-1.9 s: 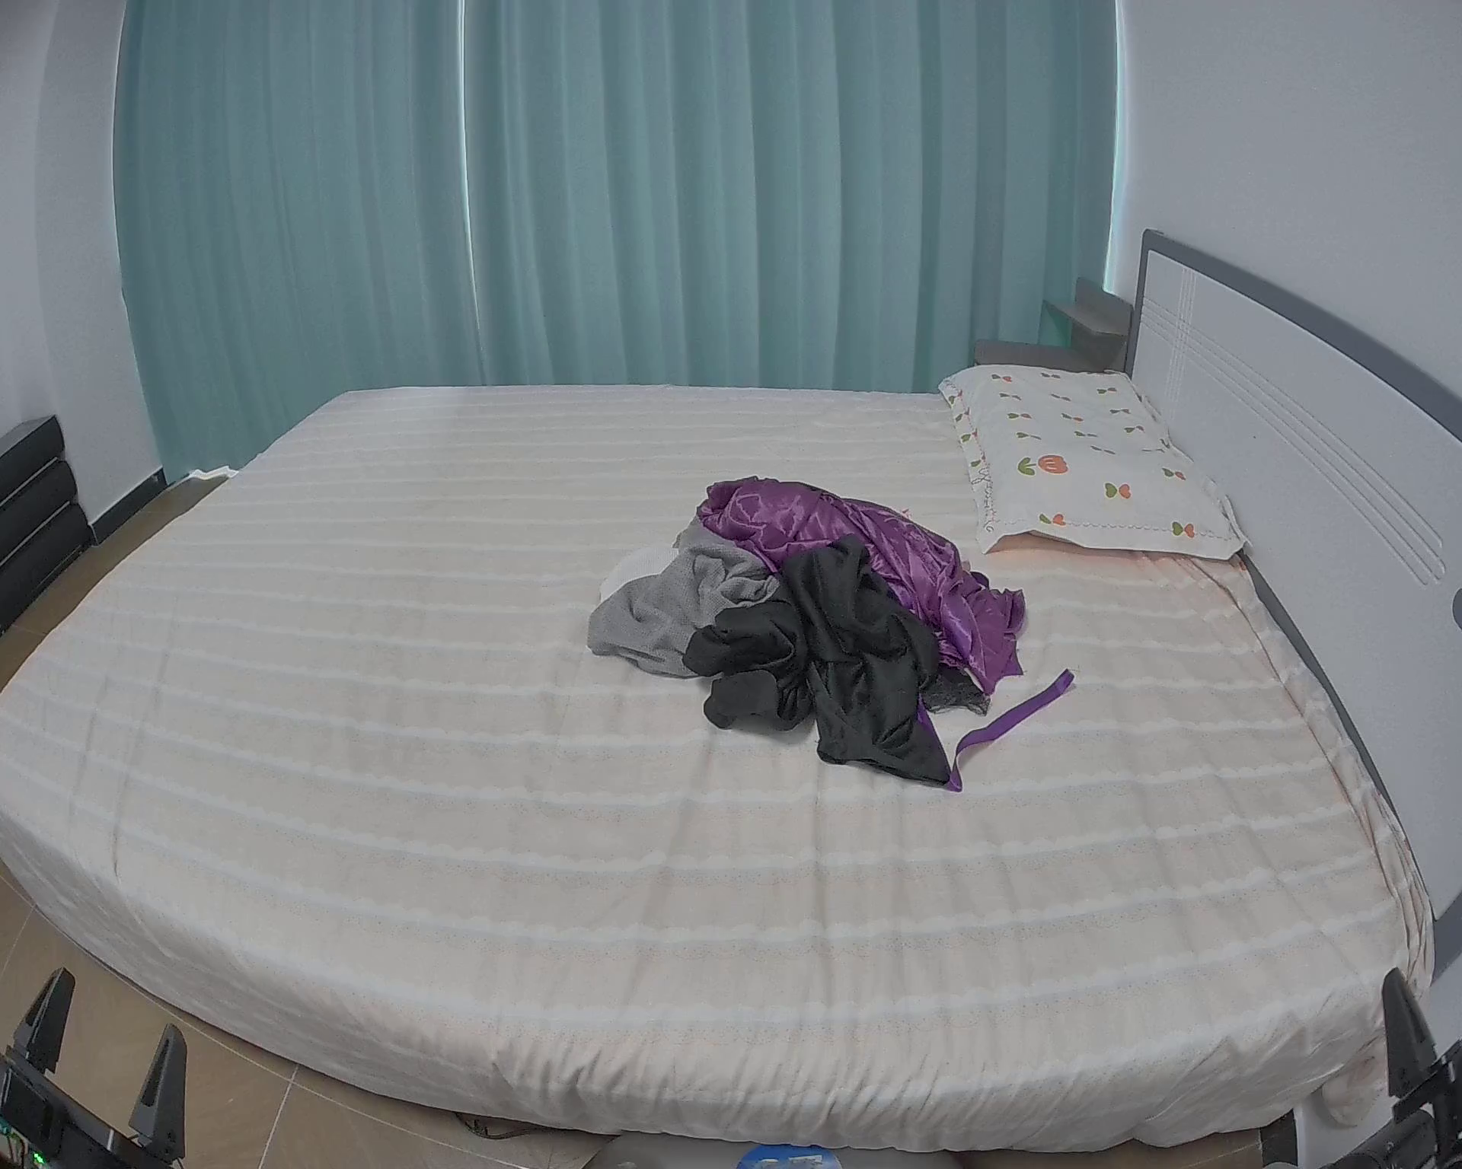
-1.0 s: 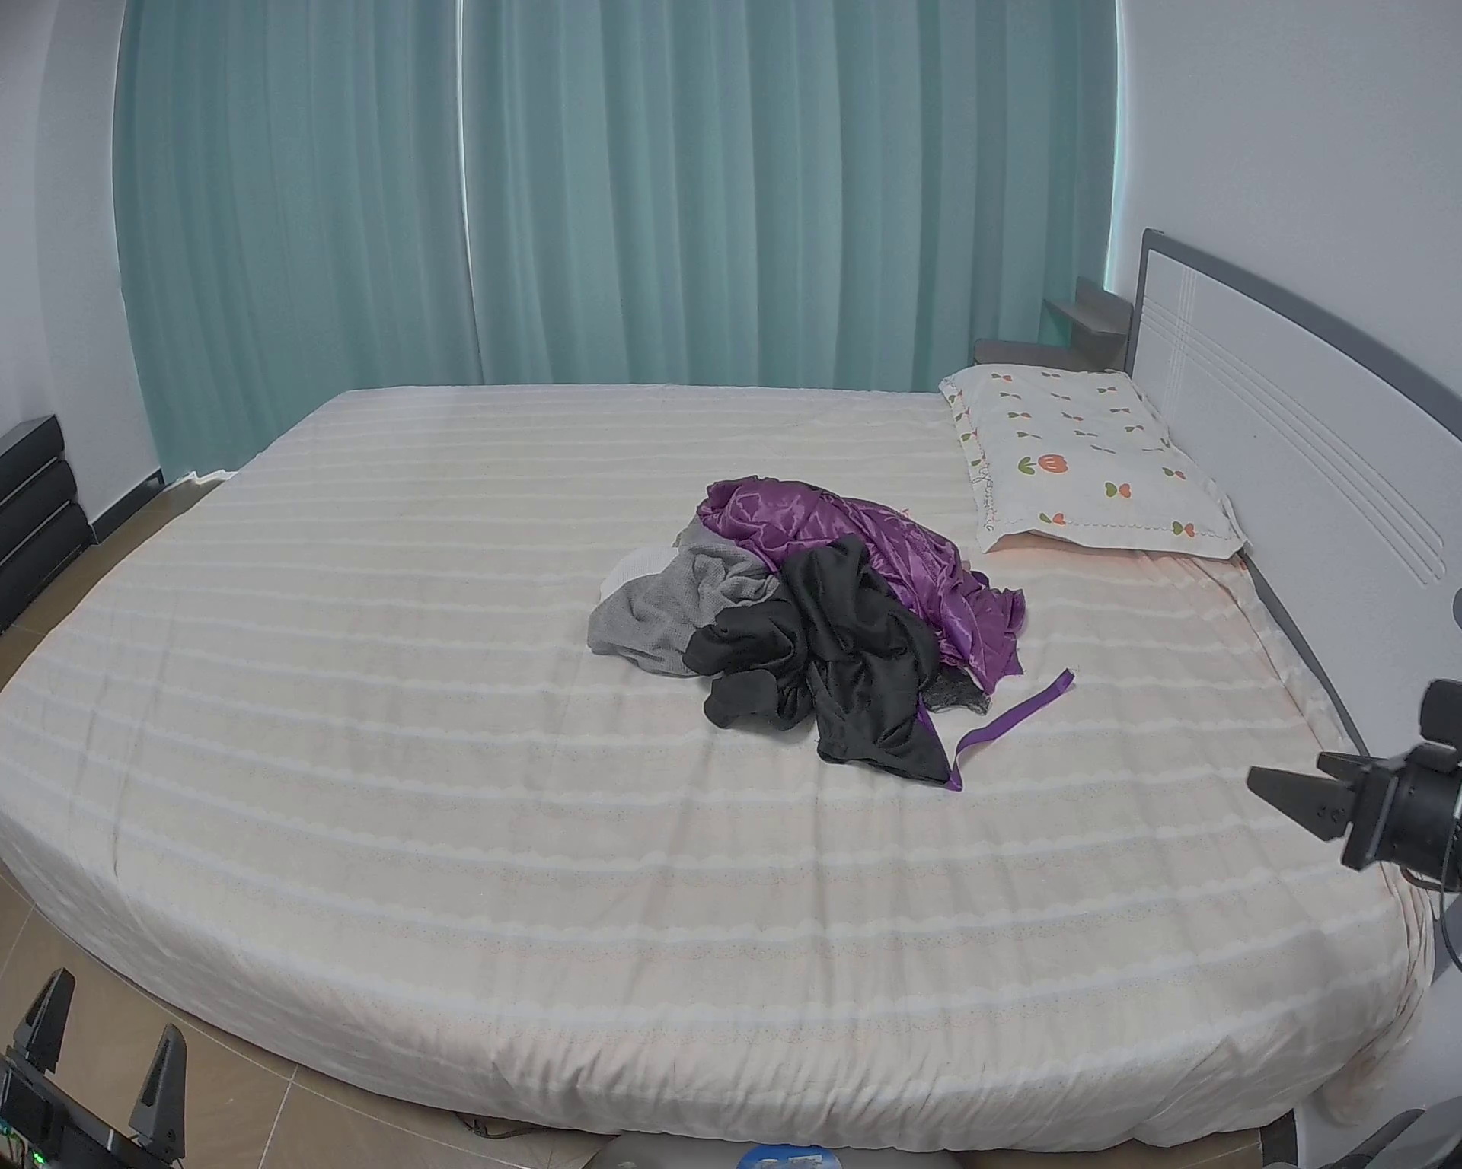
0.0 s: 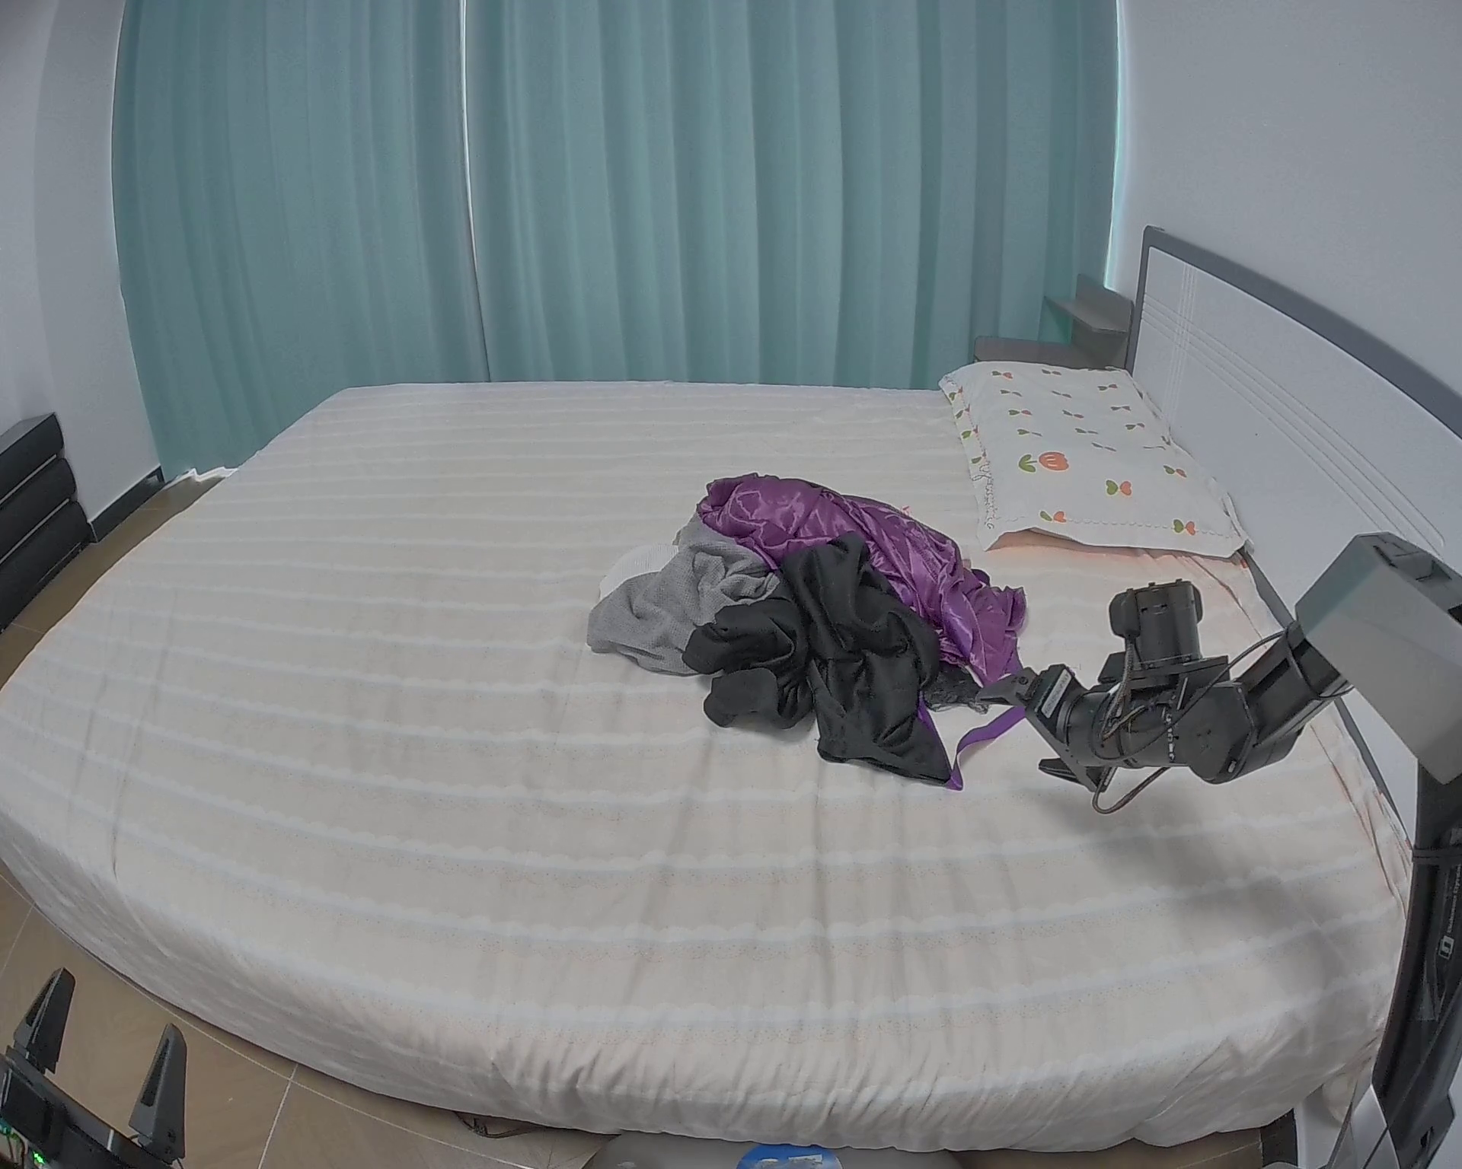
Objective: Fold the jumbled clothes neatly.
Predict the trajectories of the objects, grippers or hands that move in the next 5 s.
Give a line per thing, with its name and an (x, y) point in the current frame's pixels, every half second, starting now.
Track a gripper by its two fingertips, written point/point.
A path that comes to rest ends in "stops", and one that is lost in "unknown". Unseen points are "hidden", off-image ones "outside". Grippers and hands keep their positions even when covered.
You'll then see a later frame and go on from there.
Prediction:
black T-shirt: (831, 658) (831, 658) (831, 658) (831, 658) (831, 658) (831, 658) (833, 663) (833, 679) (840, 704) (847, 721) (852, 728)
robot's left gripper: (69, 973)/(172, 1027) (69, 973)/(172, 1027) (69, 973)/(172, 1027) (69, 973)/(172, 1027) (69, 973)/(172, 1027) (69, 973)/(172, 1027) (69, 973)/(172, 1027) (69, 973)/(172, 1027) (70, 973)/(173, 1028) (57, 958)/(161, 1019) (30, 828)/(120, 899)
robot's right gripper: (982, 700)/(1042, 765) (947, 729)/(1008, 789) (909, 728)/(968, 792) (853, 733)/(919, 795) (858, 710)/(920, 771) (887, 741)/(891, 745) (895, 760)/(899, 764) (908, 758)/(913, 762) (938, 698)/(943, 701) (952, 662)/(957, 666) (961, 668)/(965, 671)

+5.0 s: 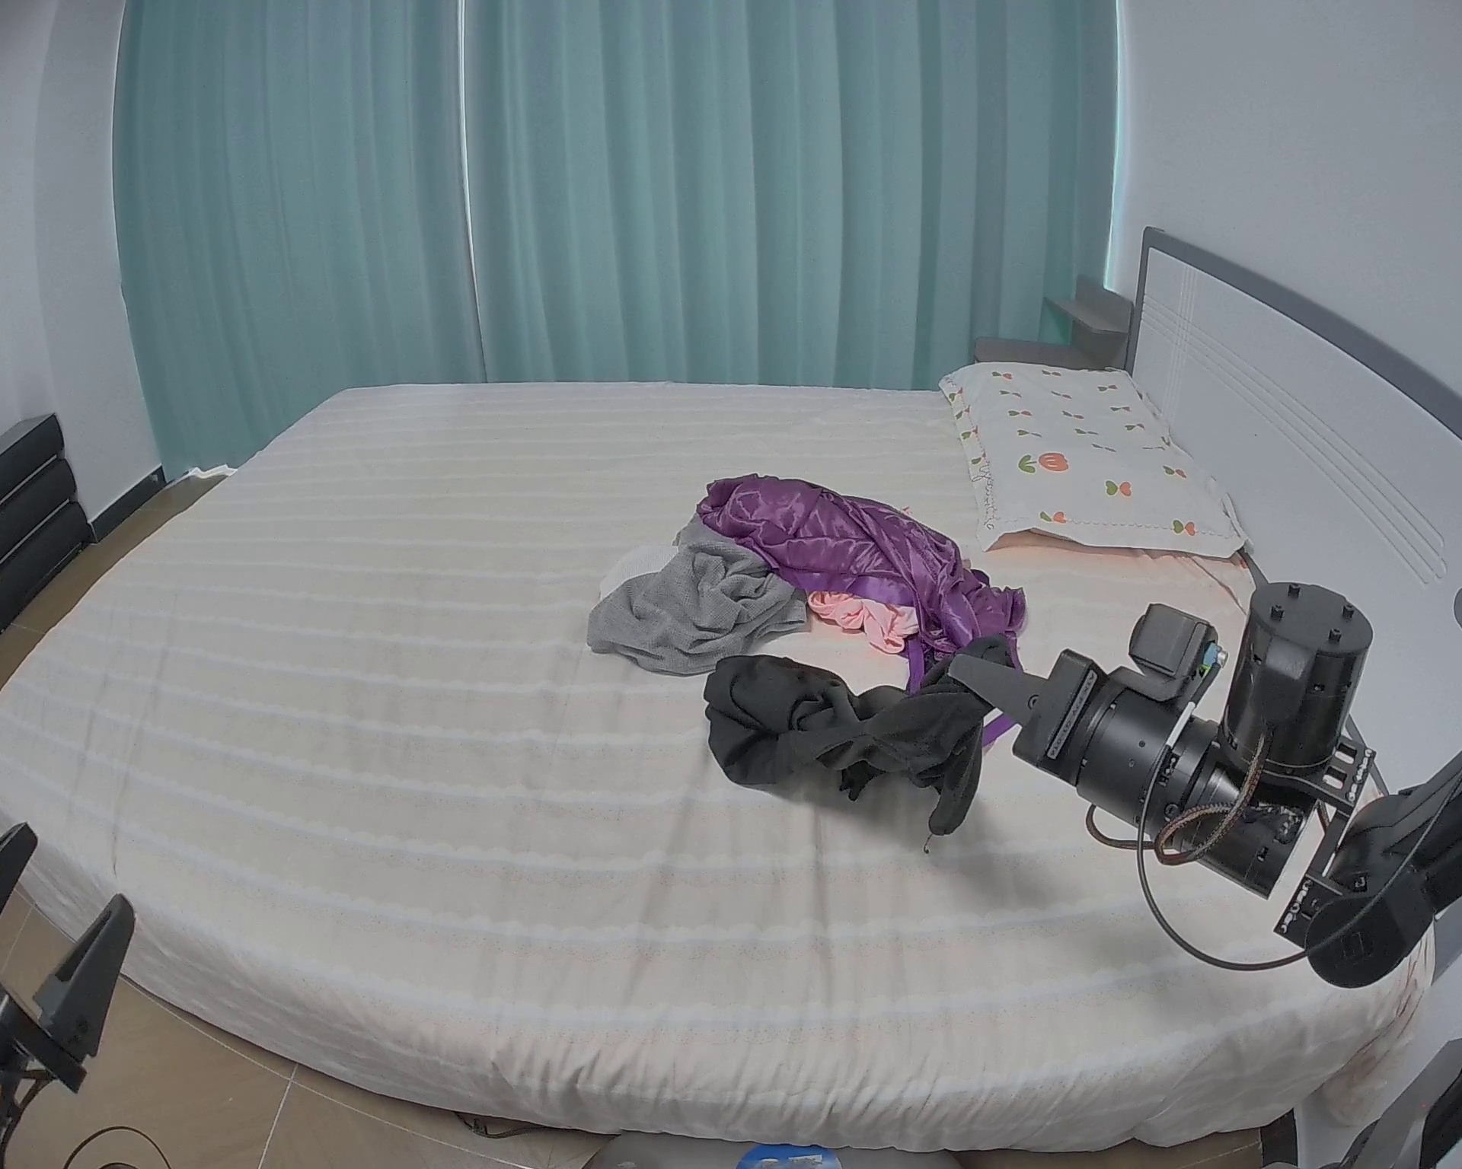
black T-shirt: (852, 728) (857, 728) (875, 719) (873, 714) (874, 712) (888, 715) (909, 719) (930, 724) (834, 621) (758, 728) (768, 781)
robot's left gripper: (30, 828)/(120, 899) (202, 784)/(303, 834) (426, 817)/(532, 855) (592, 829)/(699, 868) (649, 779)/(757, 804) (676, 754)/(777, 783) (725, 782)/(731, 783) (634, 716)/(641, 716) (487, 562)/(494, 559) (463, 670)/(469, 666) (488, 753)/(494, 749)
robot's right gripper: (961, 668)/(965, 671) (963, 653)/(967, 656) (930, 565)/(936, 568) (918, 528)/(924, 532) (906, 529)/(911, 532) (909, 523)/(915, 527) (943, 506)/(948, 511) (1037, 482)/(1042, 486) (1096, 316)/(1101, 321) (1058, 576)/(1062, 580) (1052, 656)/(1056, 660)

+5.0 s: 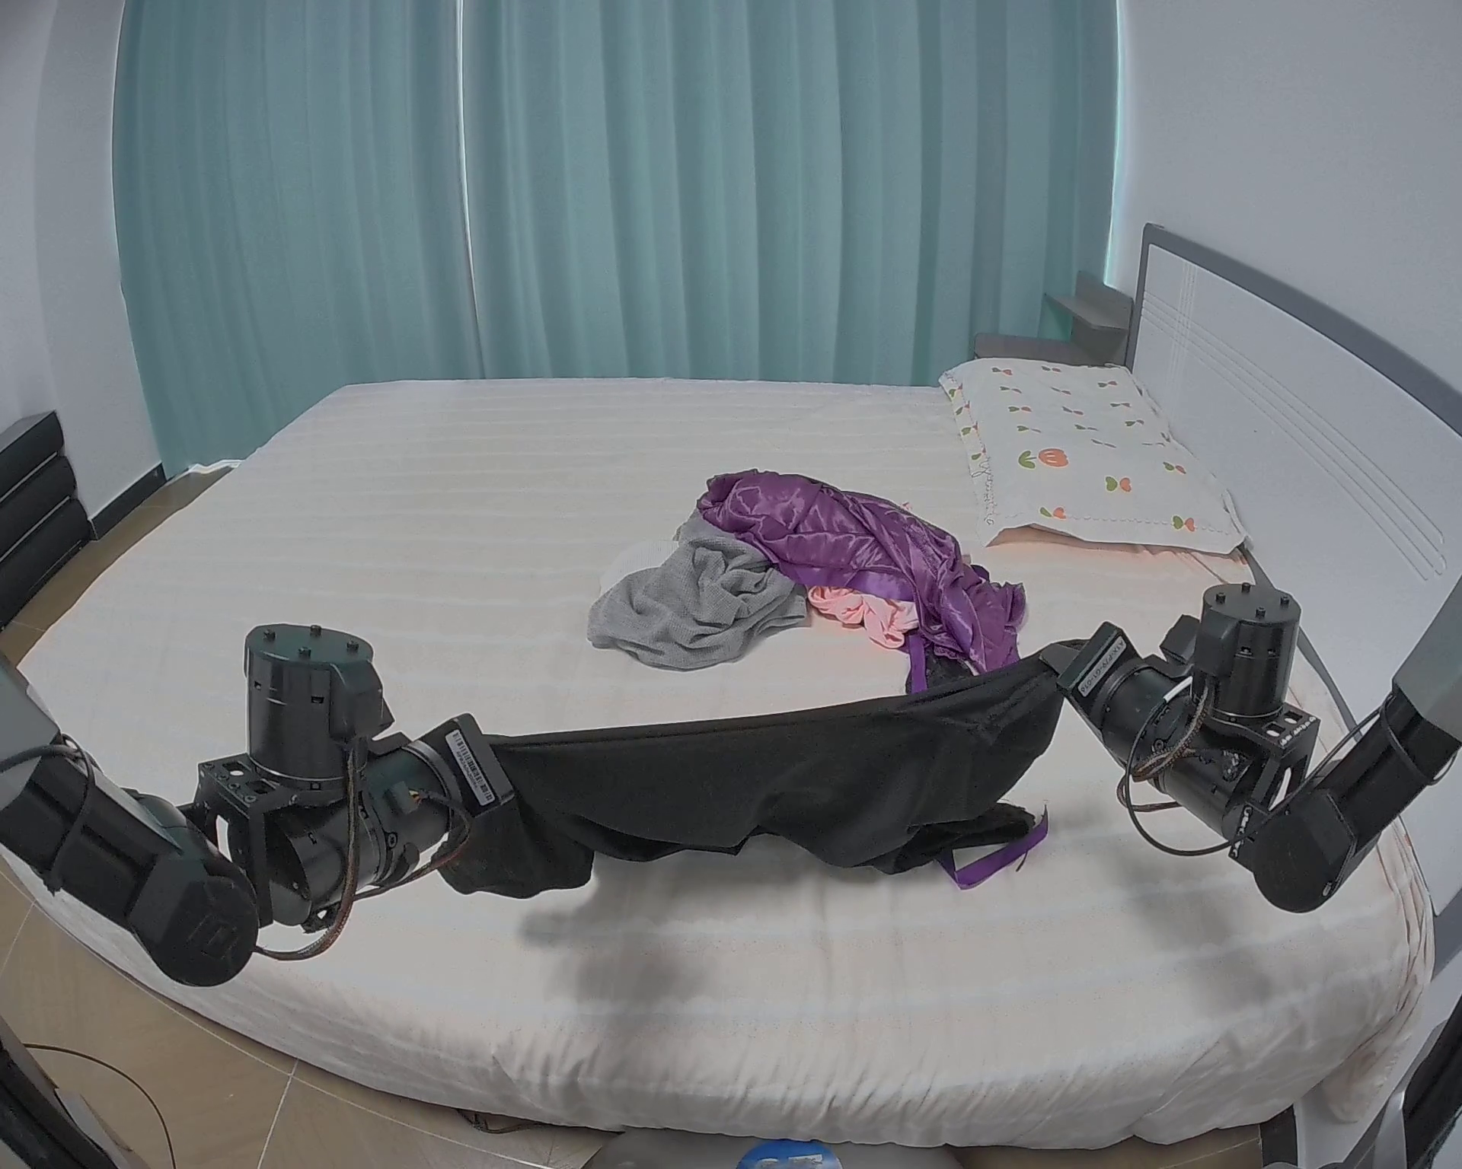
black T-shirt: (768, 781) (763, 772) (765, 769) (786, 773) (806, 776) (811, 780) (816, 784) (819, 790) (819, 801) (817, 810) (793, 770)
robot's left gripper: (488, 753)/(494, 749) (497, 760)/(503, 756) (501, 745)/(507, 740) (497, 732)/(503, 728) (489, 718)/(494, 714) (481, 711)/(487, 707) (480, 709)/(486, 704) (477, 708)/(483, 703) (475, 729)/(480, 724) (473, 755)/(479, 751) (427, 717)/(433, 713)
robot's right gripper: (1052, 656)/(1056, 660) (1057, 668)/(1061, 673) (1050, 670)/(1054, 675) (1053, 656)/(1057, 660) (1056, 652)/(1059, 657) (1058, 643)/(1062, 648) (1061, 633)/(1065, 638) (1061, 634)/(1064, 639) (1066, 641)/(1070, 645) (1097, 664)/(1101, 669) (1185, 605)/(1188, 610)

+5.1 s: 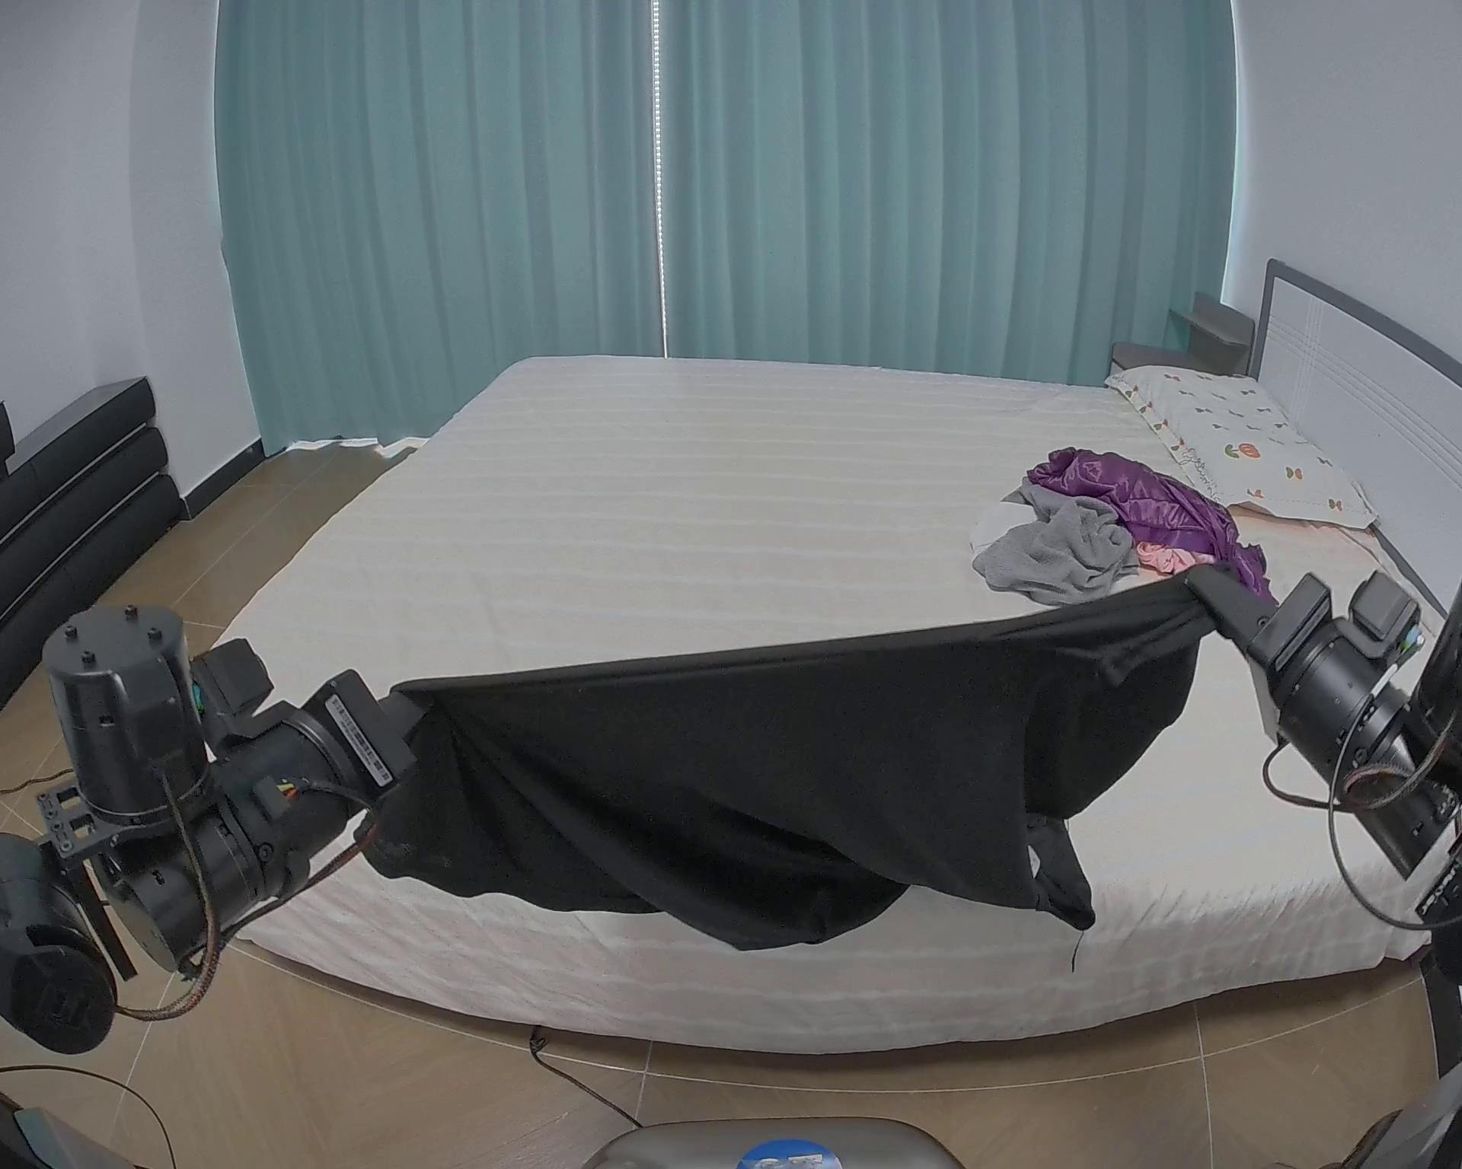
black T-shirt: (788, 763) (770, 680) (802, 717) (807, 780) (810, 837) (809, 887) (809, 897) (809, 897) (809, 897) (809, 897) (788, 893)
robot's left gripper: (412, 692)/(417, 687) (406, 555)/(411, 549) (485, 530)/(491, 525) (548, 559)/(554, 555) (589, 610)/(595, 606) (549, 706)/(632, 659) (487, 737)/(572, 690) (474, 780)/(555, 726) (535, 788)/(614, 741) (584, 771)/(589, 769) (514, 674)/(518, 671)
robot's right gripper: (1206, 573)/(1209, 579) (1214, 399)/(1216, 406) (1174, 427)/(1177, 434) (1129, 486)/(1133, 491) (1065, 572)/(1072, 581) (1013, 644)/(1066, 704) (1011, 679)/(1062, 741) (994, 698)/(1046, 759) (985, 704)/(1038, 765) stops

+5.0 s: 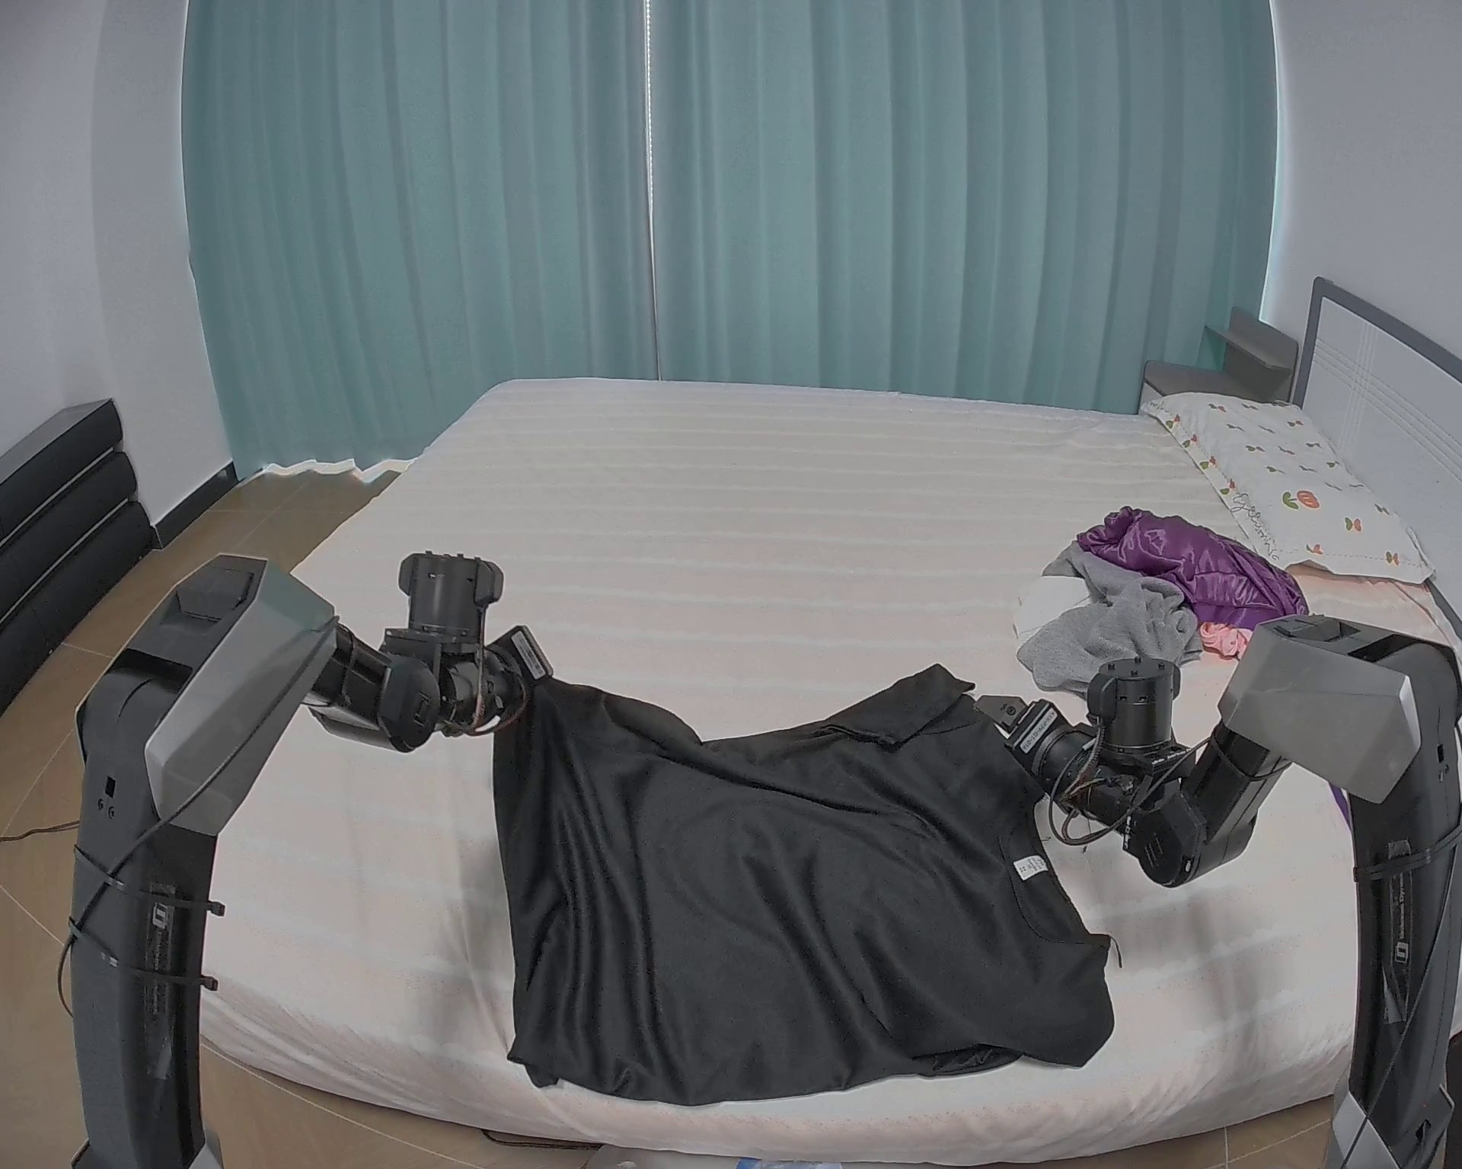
black T-shirt: (788, 893) (770, 856) (770, 865) (770, 865) (770, 865) (772, 863) (811, 852) (818, 845) stops
robot's left gripper: (514, 674)/(518, 671) (470, 621)/(474, 618) (445, 694)/(512, 639) (432, 768)/(495, 698) (429, 796)/(481, 710) (431, 828)/(484, 743) (439, 839)/(493, 756) (445, 846)/(501, 763) (446, 855)/(504, 772) (447, 870)/(507, 785) (442, 899)/(501, 812)
robot's right gripper: (984, 706)/(1037, 766) (990, 686)/(1041, 747) (983, 677)/(1037, 735) (966, 682)/(1024, 733) (963, 714)/(1003, 742) (1003, 691)/(1006, 694) (1062, 640)/(1065, 643) (1078, 624)/(1084, 631) (1046, 642)/(1097, 696) (1055, 709)/(1108, 767) (1083, 819)/(1128, 889)

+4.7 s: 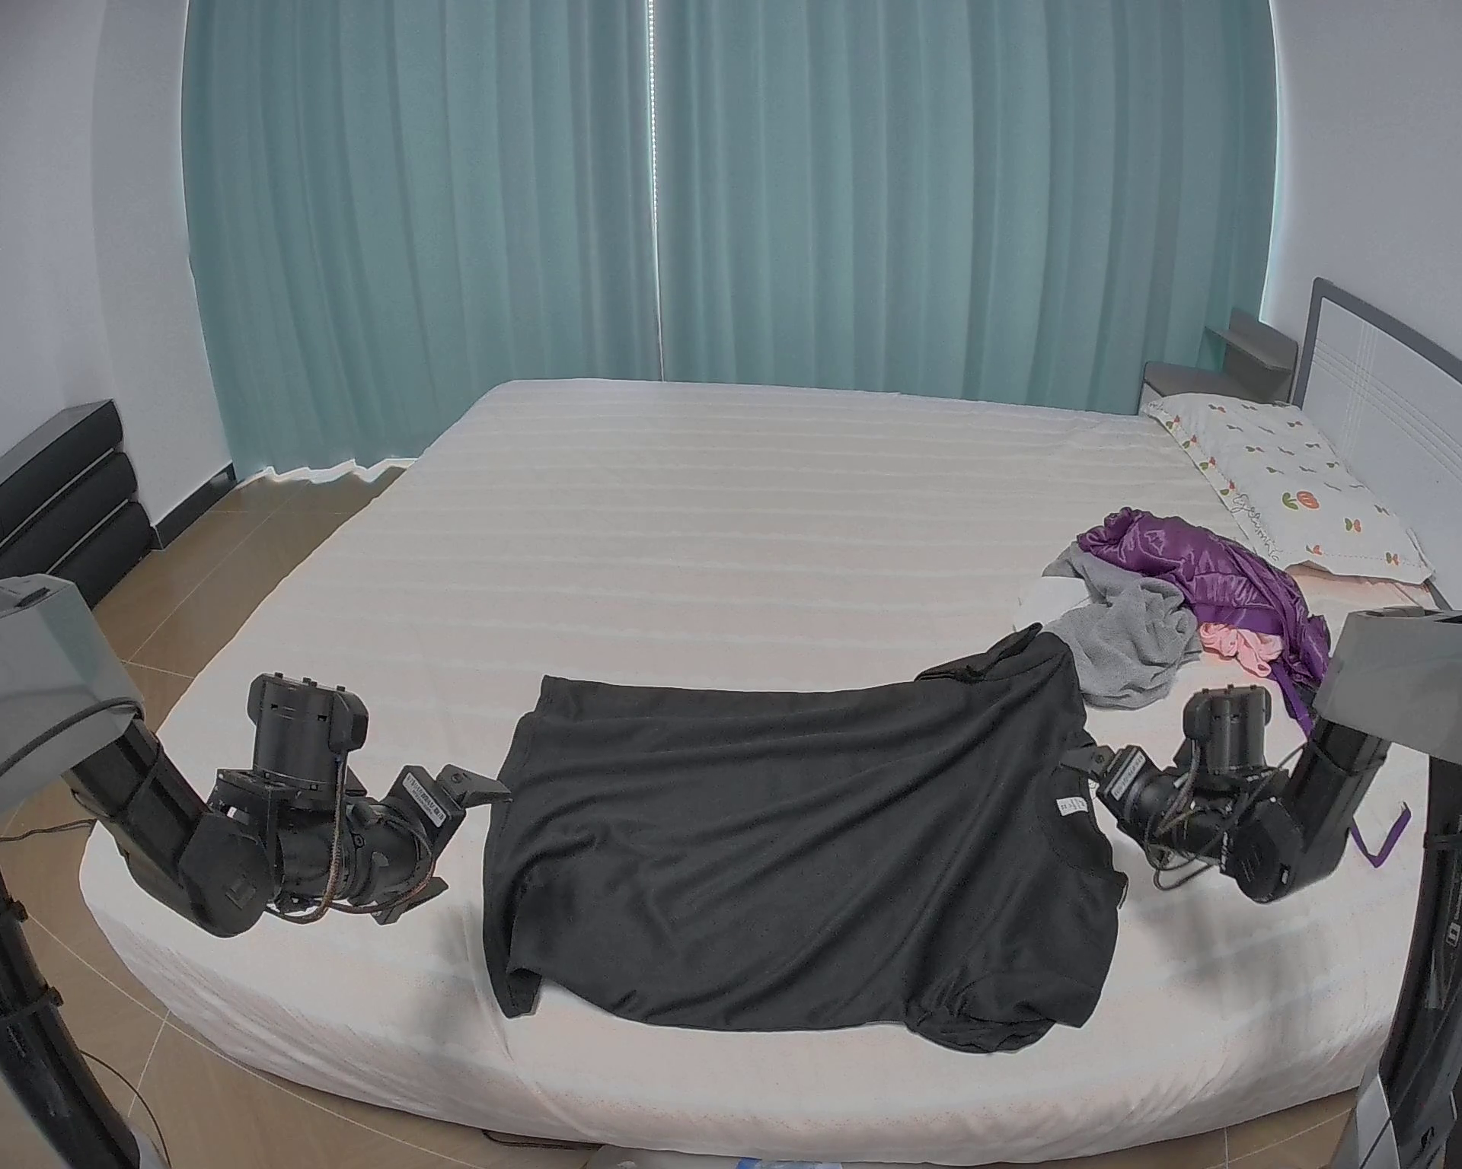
black T-shirt: (816, 847) (813, 833) (810, 819) (805, 806) (761, 807) (740, 811) (740, 815) (740, 813) (739, 800) stops
robot's right gripper: (1066, 762)/(1120, 822) (1080, 838)/(1119, 913) (1077, 852)/(1117, 926) (1076, 850)/(1116, 925) (1049, 883)/(1096, 950) (974, 907)/(1039, 956) (960, 905)/(1027, 938) (1001, 878)/(1005, 880) (987, 787)/(991, 789) (959, 737)/(982, 754) (944, 793)/(1009, 838)

